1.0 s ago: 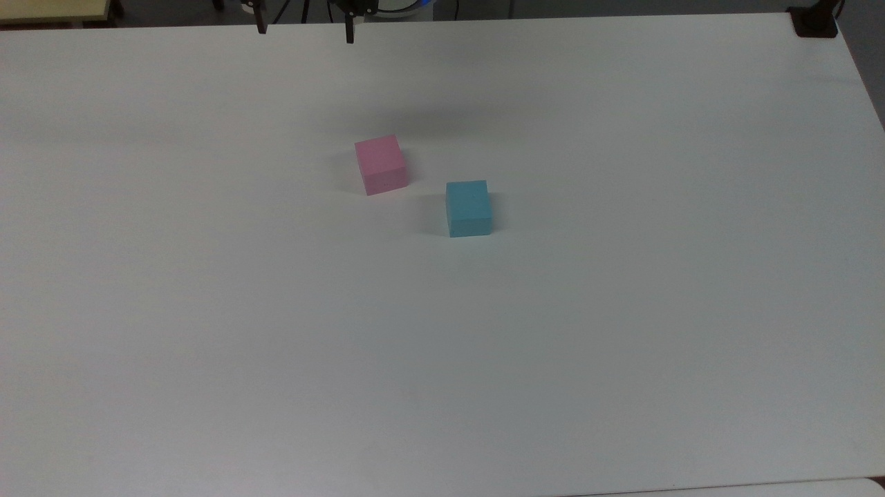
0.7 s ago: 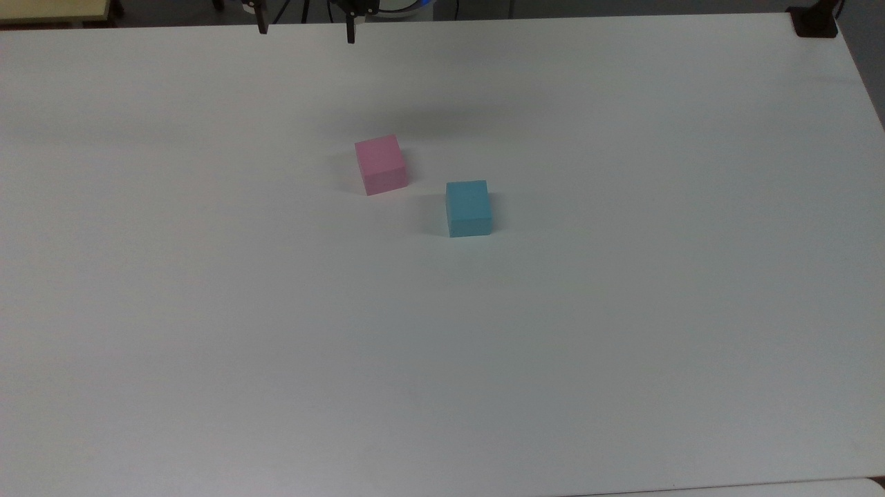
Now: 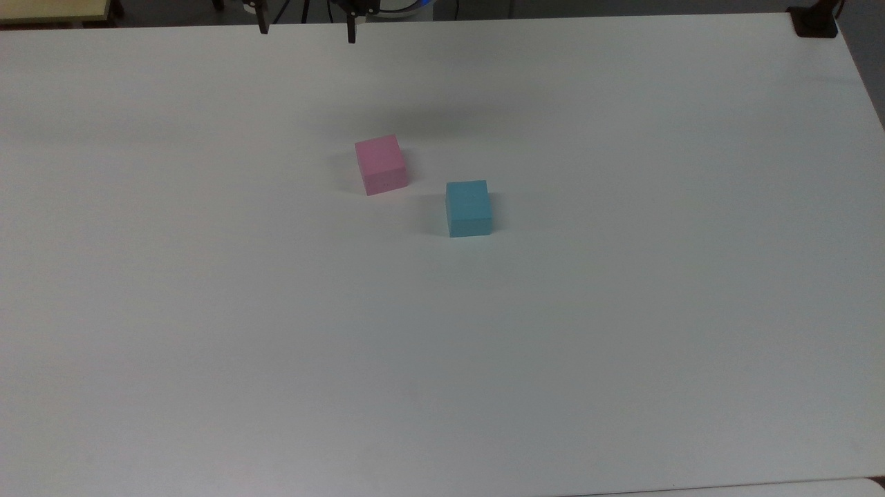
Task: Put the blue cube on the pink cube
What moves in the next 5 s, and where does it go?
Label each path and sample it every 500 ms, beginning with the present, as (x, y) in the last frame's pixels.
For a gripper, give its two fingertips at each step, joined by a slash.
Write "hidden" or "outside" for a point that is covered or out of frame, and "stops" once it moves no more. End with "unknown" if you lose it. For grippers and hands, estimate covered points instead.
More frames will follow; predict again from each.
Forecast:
blue cube: (469, 208) (469, 208) (469, 208) (469, 208) (469, 208) (469, 208) (470, 211) (465, 196) (404, 129) (381, 129) (376, 139)
gripper: (271, 27)/(349, 36) (285, 42)/(361, 38) (372, 103)/(440, 91) (431, 163)/(493, 152) (430, 188)/(489, 181) (438, 203)/(496, 198) (453, 206)/(487, 204) (449, 189)/(482, 189) (384, 120)/(421, 115) (358, 124)/(394, 117) (357, 133)/(395, 126)

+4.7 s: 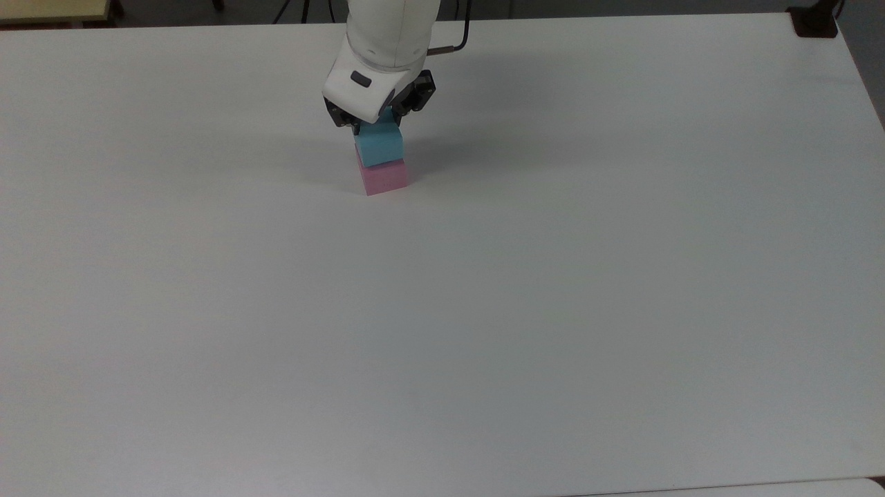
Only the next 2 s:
gripper: (357, 131)/(393, 124) (353, 134)/(399, 125) (342, 126)/(404, 116) (305, 10)/(379, 8) outside/(323, 5)

